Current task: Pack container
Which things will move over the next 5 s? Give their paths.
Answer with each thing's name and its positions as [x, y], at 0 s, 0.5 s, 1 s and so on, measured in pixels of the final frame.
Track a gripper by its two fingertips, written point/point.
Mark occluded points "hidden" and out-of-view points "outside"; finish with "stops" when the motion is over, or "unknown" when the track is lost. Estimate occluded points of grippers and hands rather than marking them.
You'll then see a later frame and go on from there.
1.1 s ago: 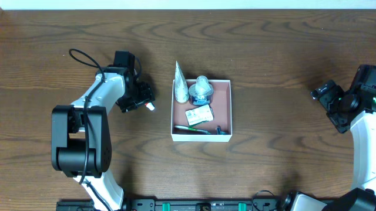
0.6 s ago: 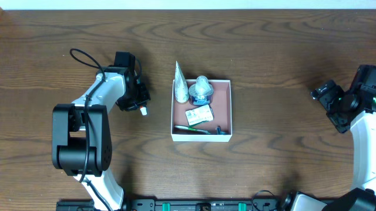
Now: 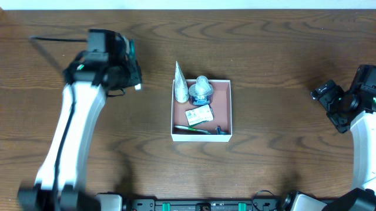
teal toothpaste tube: [134, 63] [191, 66] [209, 92] hidden hidden [198, 128] stops
robot's left gripper: [141, 65]/[143, 65] [202, 77]/[204, 79] [219, 112]/[220, 114] [199, 100]/[202, 120] [214, 108]/[217, 134] [161, 97]/[187, 131] [136, 131]/[158, 165] [108, 109]/[145, 129] [89, 101]/[131, 110] [103, 105]/[141, 113] [110, 110]/[143, 118]

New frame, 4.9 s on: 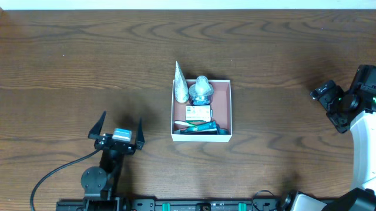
robot's right gripper: [317, 94]/[334, 118] [317, 94]/[334, 118] [317, 94]/[334, 118] [318, 91]/[337, 115] [312, 86]/[342, 100] [280, 108]/[313, 105] [272, 116]/[303, 112] [269, 120]/[299, 116] stops

